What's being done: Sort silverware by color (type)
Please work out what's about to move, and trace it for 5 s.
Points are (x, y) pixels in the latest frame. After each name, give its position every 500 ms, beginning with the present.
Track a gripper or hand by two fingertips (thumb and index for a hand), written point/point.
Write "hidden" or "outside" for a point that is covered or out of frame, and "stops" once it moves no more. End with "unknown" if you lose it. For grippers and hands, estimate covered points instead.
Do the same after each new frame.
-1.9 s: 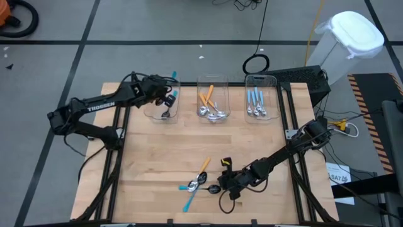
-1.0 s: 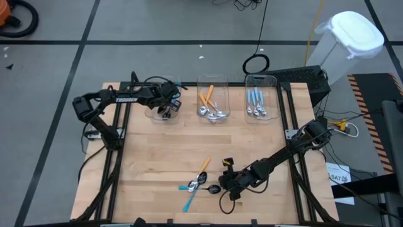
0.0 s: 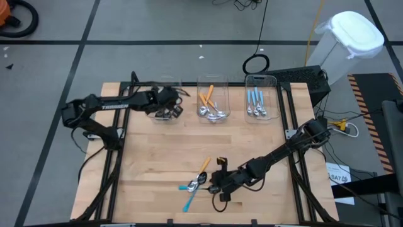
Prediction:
orange-handled silver spoon: (199, 175) (199, 175) (199, 175) (199, 175) (199, 175) (198, 172) (196, 169) (197, 167) stops
robot's left gripper: (172, 99)/(174, 100) (181, 122)/(183, 124) (179, 138)/(180, 141) (180, 144)/(181, 146) (180, 143)/(181, 146) (181, 138)/(182, 140) (183, 139)/(185, 141) (183, 143)/(185, 145) stops
robot's right gripper: (210, 181)/(210, 180) (207, 171)/(206, 165) (207, 167)/(205, 162) (209, 169)/(206, 164) (207, 168)/(203, 164) (206, 168)/(201, 163) (204, 162)/(203, 161) (206, 160)/(206, 160) (208, 161)/(207, 160) (202, 166)/(198, 160) (201, 165)/(199, 163)

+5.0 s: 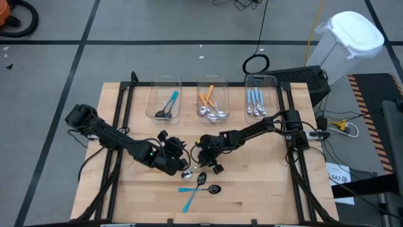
orange-handled silver spoon: (197, 166) (204, 160) (209, 147) (210, 125) (212, 103) (212, 101) (211, 102) (211, 105) stops
hand on the right: outside outside outside outside (237, 223)/(241, 215) (229, 220)/(235, 212) (220, 217)/(226, 208) (233, 223)/(239, 215) outside outside outside
robot's left gripper: (185, 142)/(187, 144) (186, 142)/(187, 144) (186, 142)/(188, 144) (188, 143)/(190, 145) (189, 140)/(190, 143) (189, 139)/(190, 141) (189, 139)/(190, 141) (189, 139)/(190, 141) (190, 140)/(191, 142) (193, 150)/(195, 153) (194, 173)/(195, 176)
robot's right gripper: (201, 165)/(199, 163) (205, 162)/(204, 160) (214, 147)/(213, 146) (217, 122)/(216, 121) (216, 100)/(215, 98) (213, 97)/(211, 96) (215, 102)/(212, 100) (214, 100)/(211, 98) (216, 118)/(215, 114) (223, 153)/(221, 149) (223, 174)/(222, 170)

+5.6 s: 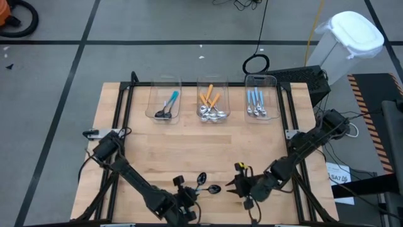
teal-handled black spoon: (195, 191) (195, 191) (195, 191) (198, 192) (198, 183) (196, 176) (194, 170) (191, 164) (189, 156) (181, 129) (169, 104)
robot's left gripper: (198, 191)/(199, 194) (194, 195)/(197, 202) (195, 191)/(199, 197) (198, 192)/(198, 192) (197, 182)/(197, 183) (193, 174)/(193, 174) (191, 169)/(191, 169) (189, 162)/(189, 162) (190, 158)/(189, 158) (190, 130)/(190, 130) (183, 104)/(183, 104)
robot's right gripper: (227, 190)/(226, 186) (231, 197)/(230, 192) (229, 197)/(229, 192) (229, 197)/(229, 193) (230, 196)/(229, 192) (230, 191)/(229, 187) (229, 181)/(228, 177) (232, 181)/(231, 177) (232, 181)/(231, 177) (235, 188)/(234, 184) (238, 182)/(237, 178)

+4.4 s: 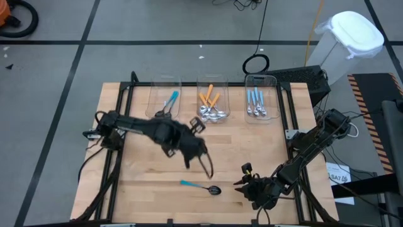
teal-handled black spoon: (184, 134) (171, 109) (164, 95) (161, 91) (163, 94) (164, 97) (166, 100) stops
hand on the left: outside outside outside outside (151, 225)/(146, 220) (158, 225)/(154, 219) (166, 223)/(160, 219) outside outside outside outside
robot's left gripper: (190, 137)/(190, 137) (186, 108)/(185, 108) (163, 95)/(163, 96) (153, 89)/(153, 89) (158, 93)/(158, 93) (161, 97)/(161, 97) (166, 99)/(166, 100) (170, 97)/(167, 100) (174, 97)/(173, 102) (195, 138)/(194, 142) (204, 169)/(203, 174)
robot's right gripper: (235, 188)/(234, 184) (237, 185)/(236, 181) (238, 170)/(237, 166) (234, 160)/(233, 156) (235, 161)/(234, 157) (236, 161)/(235, 157) (236, 160)/(235, 157) (236, 161)/(236, 157) (236, 161)/(236, 157) (239, 165)/(238, 161) (240, 184)/(239, 180)

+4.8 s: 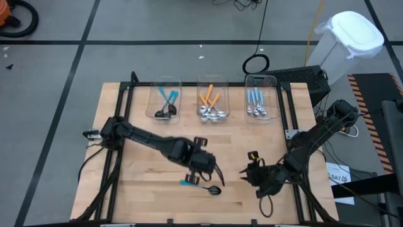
teal-handled black spoon: (201, 187) (201, 187) (201, 187) (201, 187) (201, 186) (201, 184) (202, 184) (203, 184) (204, 183) (204, 182) (202, 177)
robot's left gripper: (204, 157)/(203, 162) (210, 180)/(209, 185) (212, 180)/(212, 184) (210, 191)/(210, 196) (207, 188)/(207, 193) (208, 186)/(208, 190) (207, 180)/(207, 184) (207, 182)/(207, 185) (208, 184)/(208, 185) (209, 183)/(209, 184) (208, 176)/(208, 176)
robot's right gripper: (240, 177)/(240, 173) (240, 192)/(239, 187) (245, 204)/(244, 200) (252, 209)/(251, 204) (251, 208)/(250, 203) (251, 208)/(250, 203) (251, 208)/(250, 203) (250, 207)/(249, 202) (250, 208)/(249, 204) (247, 200)/(246, 195) (237, 187)/(237, 182)

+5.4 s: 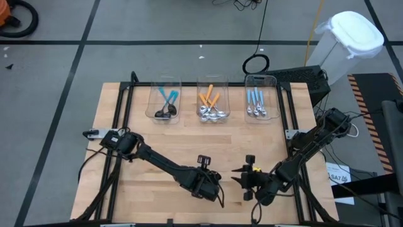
teal-handled black spoon: (201, 173) (197, 173) (193, 153) (188, 132) (177, 108) (166, 90) (161, 85) (162, 90) (162, 95) (161, 100) (162, 102)
robot's left gripper: (207, 172)/(207, 172) (204, 176)/(204, 176) (191, 165)/(191, 165) (193, 143)/(193, 143) (189, 116)/(189, 116) (171, 96)/(171, 96) (159, 91)/(159, 91) (161, 96)/(161, 96) (161, 100)/(161, 100) (160, 104)/(160, 104) (164, 106)/(163, 106)
robot's right gripper: (232, 177)/(232, 172) (232, 179)/(232, 170) (232, 180)/(232, 171) (232, 179)/(232, 171) (231, 171)/(231, 163) (236, 165)/(236, 156) stops

